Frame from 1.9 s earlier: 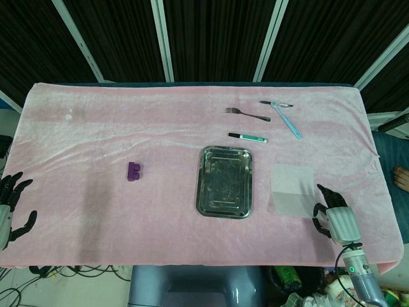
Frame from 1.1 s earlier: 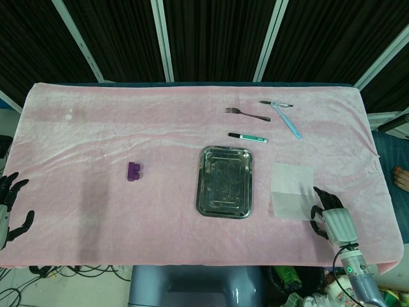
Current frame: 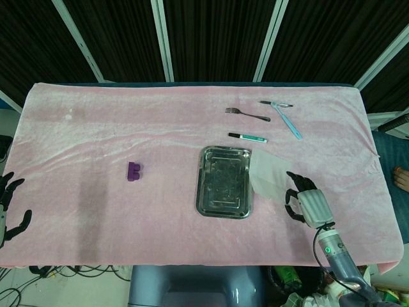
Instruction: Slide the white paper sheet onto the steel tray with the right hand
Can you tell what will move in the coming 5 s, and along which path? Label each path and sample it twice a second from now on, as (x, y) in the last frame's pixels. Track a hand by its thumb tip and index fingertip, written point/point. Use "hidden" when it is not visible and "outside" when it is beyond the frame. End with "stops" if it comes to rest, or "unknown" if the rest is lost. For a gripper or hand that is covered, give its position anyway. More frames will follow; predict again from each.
white paper sheet: (270, 177) (246, 179) (239, 182) (233, 183) (230, 182) (229, 179) (230, 180) (230, 180) (228, 180) stops
right robot hand: (286, 206)/(287, 202) (269, 204)/(268, 201) (260, 207)/(259, 203) (252, 211)/(251, 207) (247, 210)/(246, 206) (246, 207)/(245, 203) (246, 208)/(245, 204) (245, 209)/(245, 205) (242, 210)/(242, 206) stops

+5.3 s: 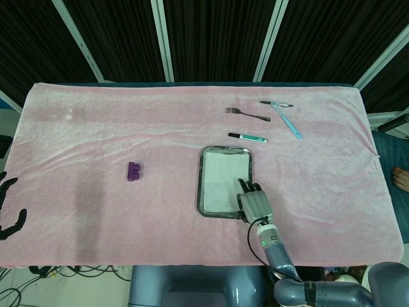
right robot hand: (240, 212)/(240, 208) (240, 211)/(236, 199) (241, 211)/(234, 193) (244, 215)/(235, 193) (234, 207)/(226, 185) (230, 204)/(223, 184) (230, 206)/(222, 186) (230, 206)/(222, 187) (241, 200)/(233, 177) (265, 197)/(258, 169) (320, 215)/(322, 180)

